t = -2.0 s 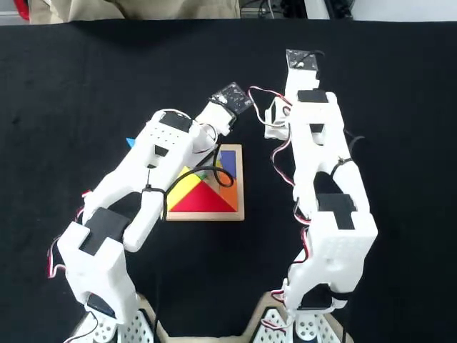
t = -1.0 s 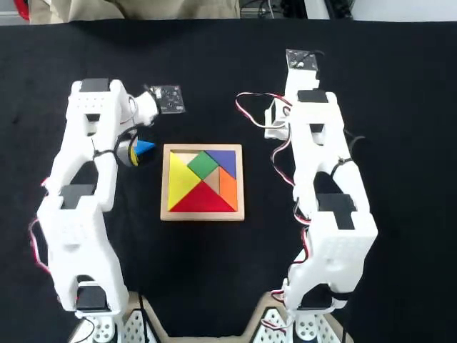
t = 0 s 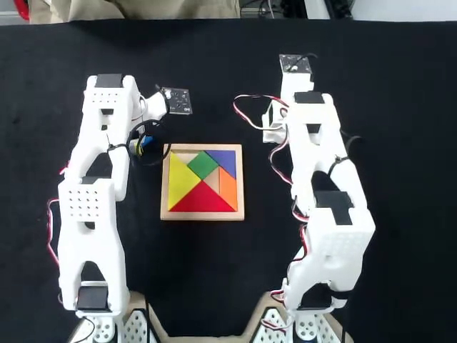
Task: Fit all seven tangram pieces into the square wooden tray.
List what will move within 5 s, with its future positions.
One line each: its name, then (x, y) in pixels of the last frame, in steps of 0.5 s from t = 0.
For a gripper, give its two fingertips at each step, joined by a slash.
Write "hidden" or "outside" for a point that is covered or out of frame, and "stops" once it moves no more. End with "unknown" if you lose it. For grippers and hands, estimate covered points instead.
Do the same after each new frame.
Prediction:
small blue triangle: (139, 141) (174, 134) (189, 139) (189, 148) (188, 153) (186, 155) (186, 155) (186, 155) (183, 159) stops
left gripper: (140, 137)/(140, 154) (174, 130)/(171, 147) (189, 134)/(185, 151) (190, 143)/(186, 159) (189, 147)/(186, 165) (161, 136)/(164, 157) (104, 111)/(124, 114) (88, 113)/(111, 111) (94, 114)/(116, 112) (71, 97)/(98, 93) (40, 76)/(75, 69)
right gripper: (290, 139)/(297, 139) (290, 139)/(297, 139) (290, 139)/(297, 139) (290, 139)/(297, 139) (290, 139)/(297, 139) (280, 137)/(287, 136) (254, 132)/(261, 131) (222, 141)/(229, 139) (211, 154)/(217, 152) (238, 120)/(245, 118) (272, 74)/(281, 72)

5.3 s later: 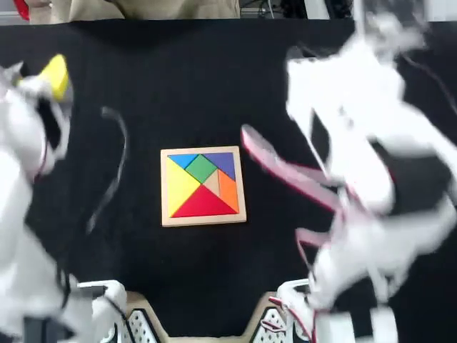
left gripper: (21, 63)/(61, 55) (44, 173)/(81, 169) (76, 193)/(102, 190) (106, 195)/(122, 193) (118, 216)/(129, 217) (120, 232)/(129, 234) stops
right gripper: (293, 47)/(303, 44) (316, 145)/(324, 145) (313, 163)/(321, 163) (305, 169)/(312, 168) (293, 206)/(299, 205) (293, 222)/(299, 221) stops

